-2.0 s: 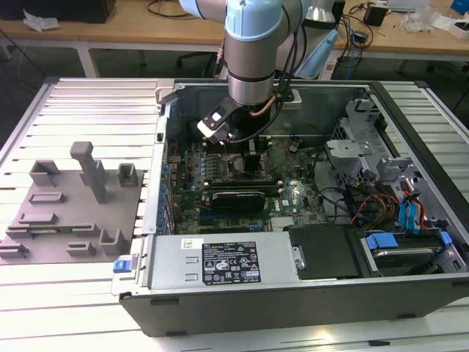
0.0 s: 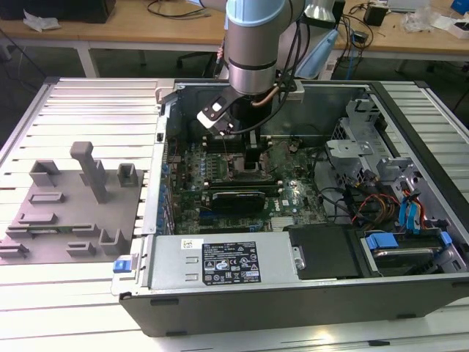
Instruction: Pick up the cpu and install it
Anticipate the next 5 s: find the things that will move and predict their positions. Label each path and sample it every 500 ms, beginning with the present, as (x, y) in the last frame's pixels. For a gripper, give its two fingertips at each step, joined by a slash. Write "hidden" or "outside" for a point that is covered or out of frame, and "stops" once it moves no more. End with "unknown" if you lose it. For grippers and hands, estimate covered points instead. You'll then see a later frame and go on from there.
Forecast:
gripper: (249, 170)/(247, 154) (248, 166)/(248, 160) (248, 163)/(248, 163) (248, 163)/(248, 163) (248, 164)/(248, 164) (247, 166)/(247, 166) (247, 166)/(247, 166) (247, 166)/(247, 166) (248, 162)/(248, 162) (249, 157)/(249, 157) (250, 150)/(250, 149)

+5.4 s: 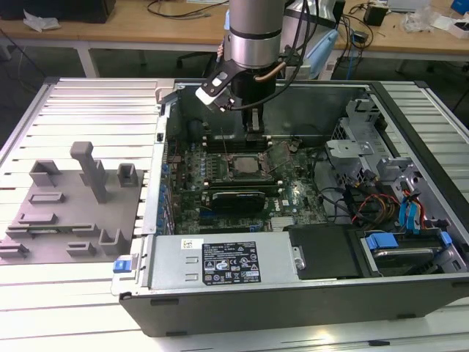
gripper: (250, 148)/(250, 147) (250, 148)/(250, 147) (250, 148)/(250, 147) (251, 148)/(251, 148) (257, 149)/(257, 148) (260, 149)/(260, 148) (261, 145)/(261, 145) (263, 145)/(263, 144) (269, 145)/(269, 145) (276, 145)/(276, 145) (283, 145)/(283, 145)

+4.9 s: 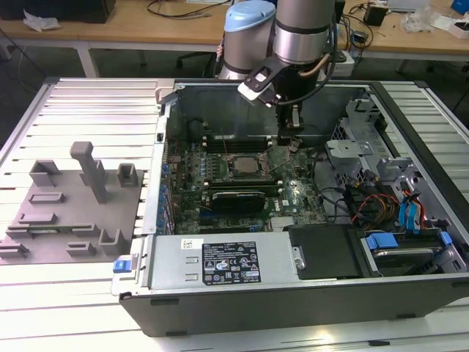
gripper: (282, 145)/(282, 145) (289, 145)/(289, 145) (299, 146)/(299, 146) (298, 150)/(298, 150) (297, 153)/(297, 153) (297, 153)/(297, 153) (295, 151)/(295, 151) (294, 152)/(293, 152) (290, 151)/(290, 151) (287, 151)/(287, 151) (285, 150)/(285, 150)

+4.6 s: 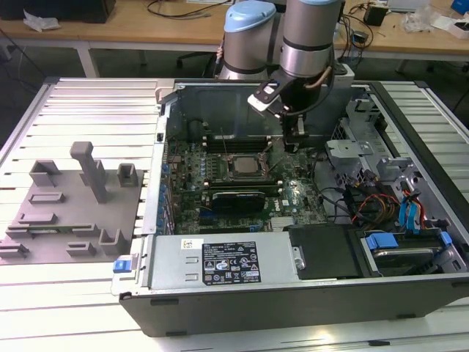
metal CPU socket retention frame: (273, 153) (270, 152) (268, 152) (267, 151) (265, 151) (262, 153) (252, 160) (246, 164) stops
gripper: (287, 151)/(287, 151) (284, 150)/(284, 150) (280, 148)/(280, 147) (276, 147)/(276, 147) (273, 147)/(273, 147) (270, 147)/(270, 147) (266, 147)/(265, 147) (263, 148)/(263, 147) (259, 151)/(259, 150) (257, 154)/(257, 154) (254, 156)/(254, 156)

